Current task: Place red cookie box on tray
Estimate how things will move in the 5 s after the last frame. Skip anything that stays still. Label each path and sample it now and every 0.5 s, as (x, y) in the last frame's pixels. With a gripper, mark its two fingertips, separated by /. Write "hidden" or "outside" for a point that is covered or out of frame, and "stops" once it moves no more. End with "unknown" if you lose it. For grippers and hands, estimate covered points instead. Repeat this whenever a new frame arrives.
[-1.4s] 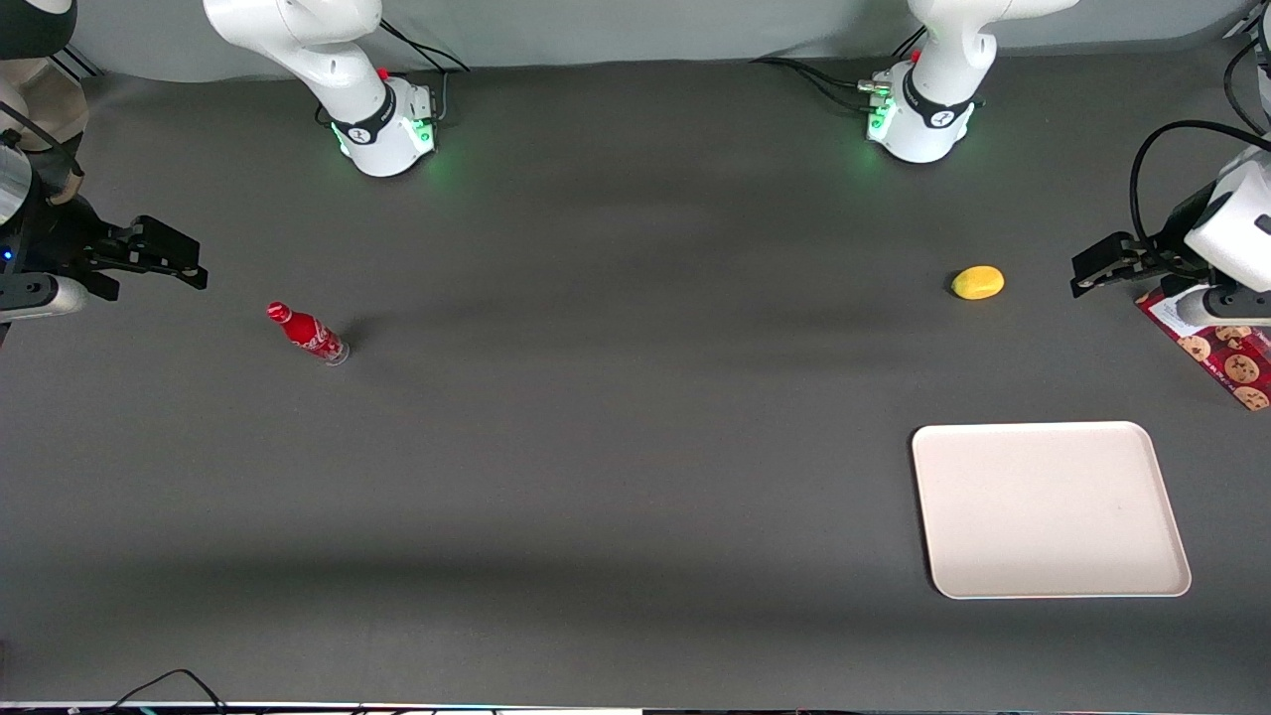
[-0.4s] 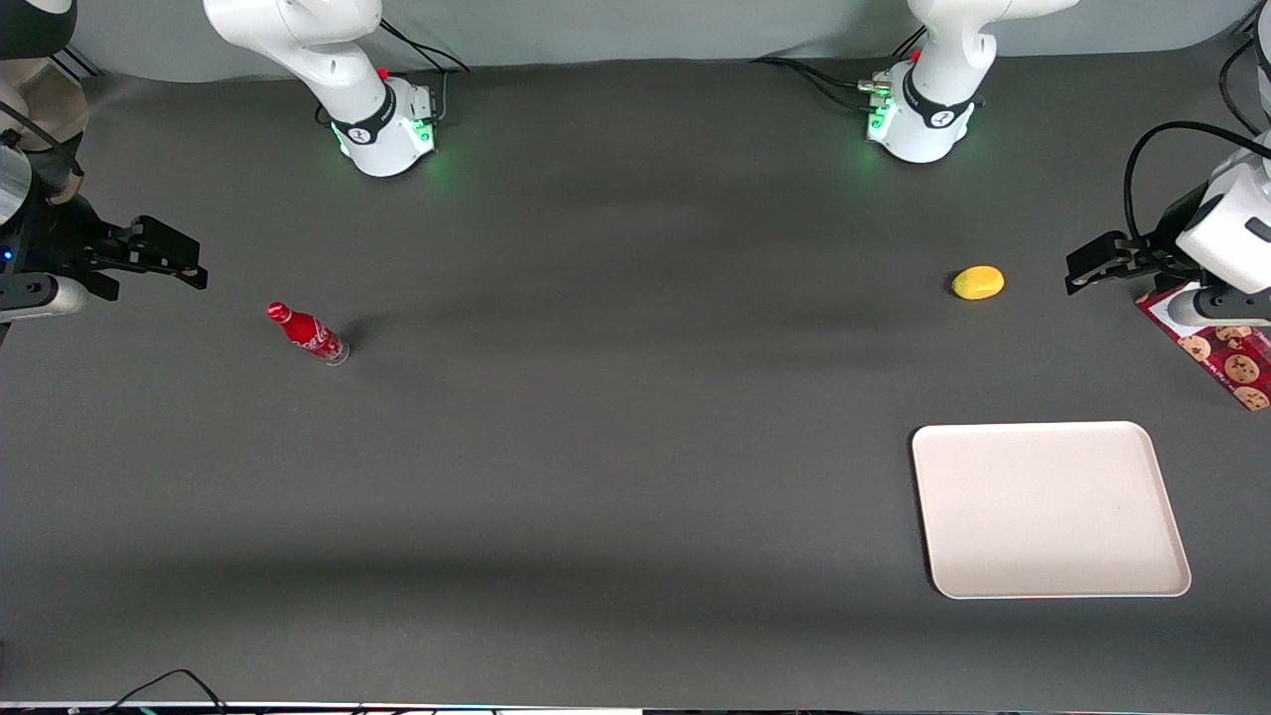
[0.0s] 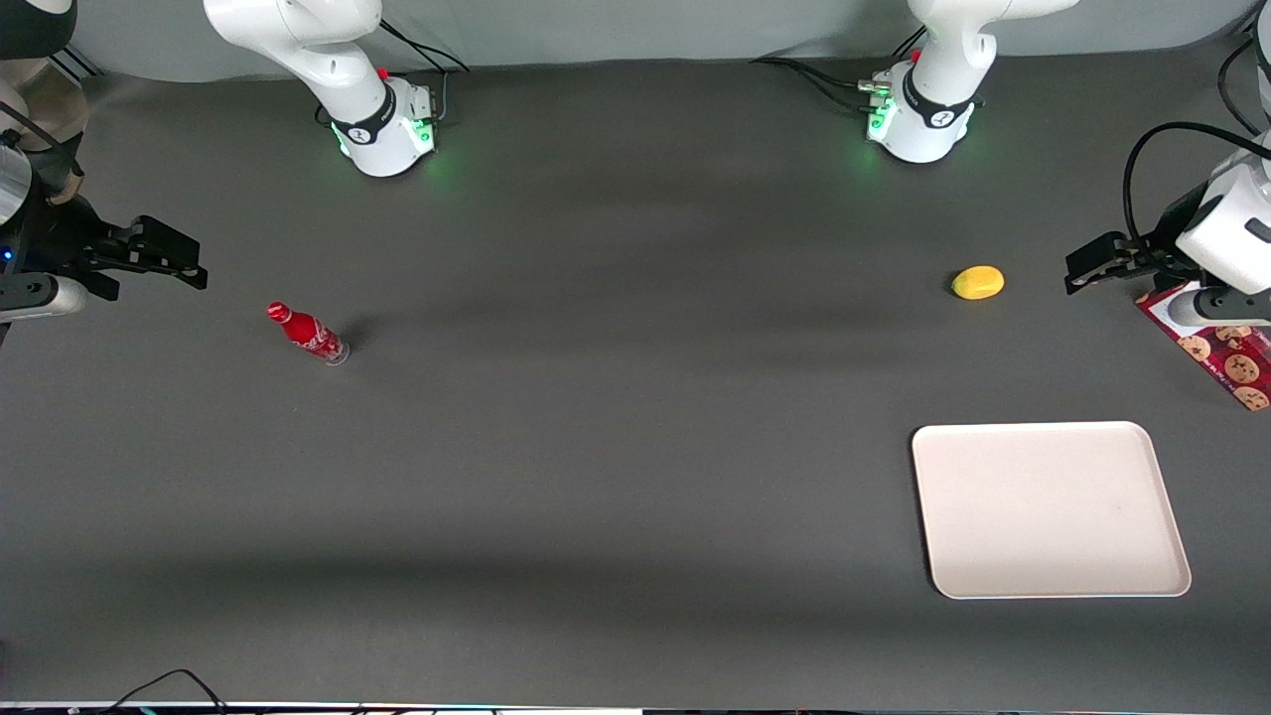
gripper: (1072, 291)/(1153, 290) (1073, 289)/(1154, 287) (1175, 274)/(1252, 257) outside outside (1260, 305)/outside (1217, 335)/(1255, 311) (1206, 340)/(1243, 316) (1195, 342)/(1224, 325) (1208, 338)/(1215, 335) outside

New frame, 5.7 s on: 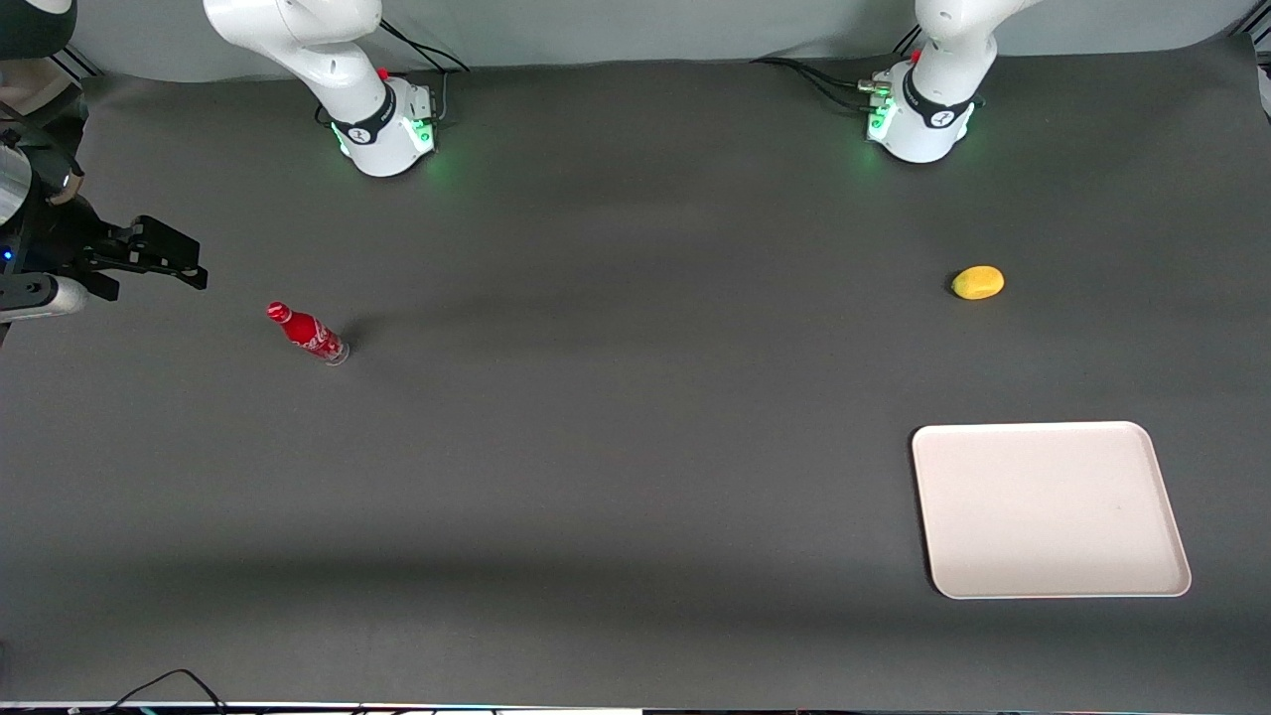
red cookie box: hidden hidden hidden (1188, 497) (1161, 499) stops
gripper: outside outside (1258, 449)/(1266, 449) (1168, 488)/(1175, 488) (1143, 490)/(1149, 490) (1133, 493)/(1140, 493) (1120, 499)/(1159, 496) (1116, 499)/(1172, 495) (1167, 459)/(1228, 455) (1203, 341)/outside (1101, 271)/(1182, 266)

